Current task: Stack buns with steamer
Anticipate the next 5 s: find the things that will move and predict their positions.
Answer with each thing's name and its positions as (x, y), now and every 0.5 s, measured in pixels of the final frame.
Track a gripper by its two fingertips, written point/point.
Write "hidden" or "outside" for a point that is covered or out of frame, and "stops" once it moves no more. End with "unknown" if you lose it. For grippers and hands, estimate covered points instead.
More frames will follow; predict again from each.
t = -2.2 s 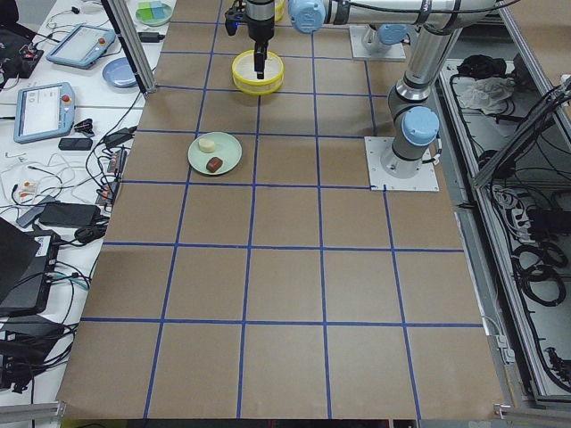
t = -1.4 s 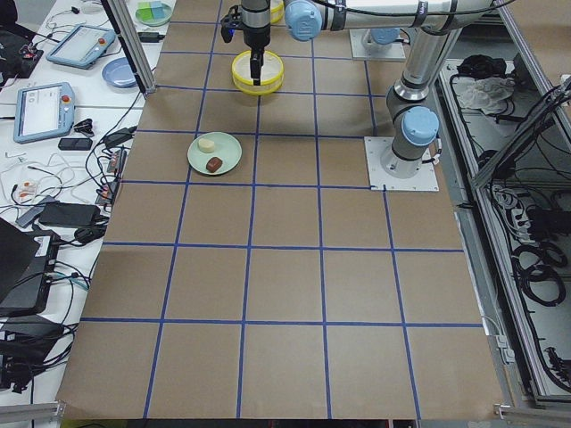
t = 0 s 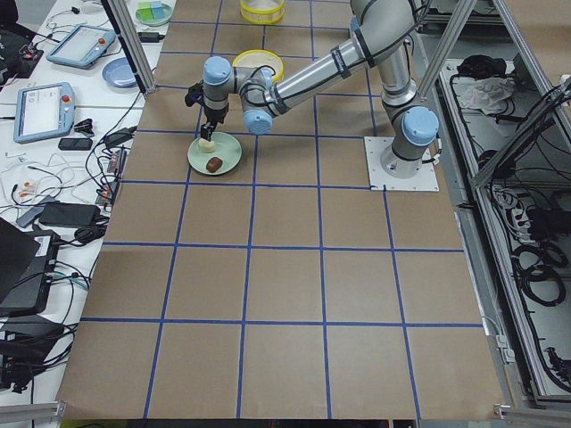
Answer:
white bun: (207, 145) (207, 145) (207, 144) (206, 121) (207, 97) (225, 75) (238, 65) (245, 70) hidden hidden hidden
yellow steamer tier: (262, 8) (262, 8) (262, 8) (262, 4) (261, 0) (261, 0) (260, 0) (260, 0) (259, 7) (258, 16) (257, 26)
left gripper: (204, 141)/(209, 136) (205, 147)/(210, 139) (206, 152)/(211, 142) (208, 129)/(211, 118) (211, 105)/(213, 95) (229, 84)/(230, 73) (243, 71)/(242, 62) (251, 73)/(247, 65) (244, 88)/(240, 80) (231, 106)/(227, 100) (219, 125)/(214, 120)

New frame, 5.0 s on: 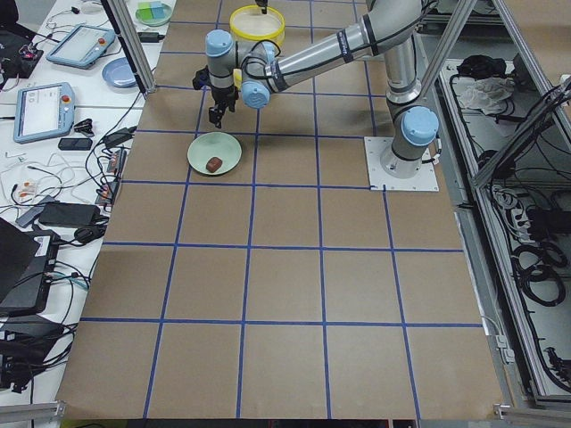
brown bun: (214, 164) (214, 164) (214, 164) (214, 164) (209, 154) (204, 141) (211, 114) (217, 88) (224, 65) (233, 63) (242, 61)
yellow steamer tier: (257, 27) (257, 36) (256, 46) (256, 55) stops
left gripper: (218, 127)/(213, 121) (216, 141)/(214, 134) (214, 155)/(215, 147) (212, 169)/(216, 160) (208, 162)/(210, 152) (205, 149)/(204, 138) (212, 122)/(211, 111) (218, 94)/(218, 84) (225, 70)/(226, 61) (231, 61)/(236, 55) (238, 53)/(246, 49)
right gripper: (264, 13)/(265, 9) (264, 23)/(265, 18) (264, 32)/(265, 27) (264, 41)/(265, 37) (265, 43)/(265, 38) (265, 44)/(265, 39) outside outside outside outside outside

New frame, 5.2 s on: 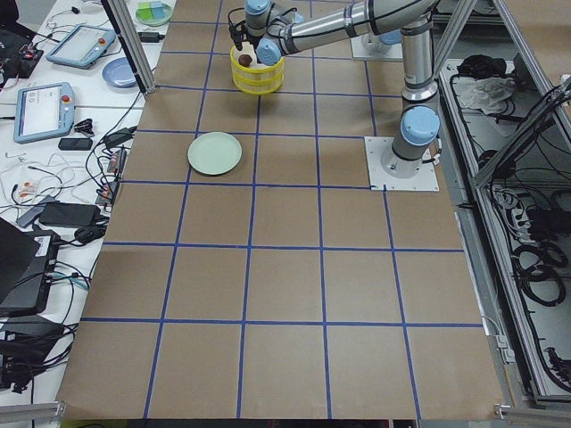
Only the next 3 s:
left gripper: (240, 50)/(250, 47) (241, 61)/(245, 56) (242, 72)/(242, 66) (244, 83)/(245, 77) (253, 84)/(253, 79) (258, 83)/(258, 78) (259, 85)/(259, 79)

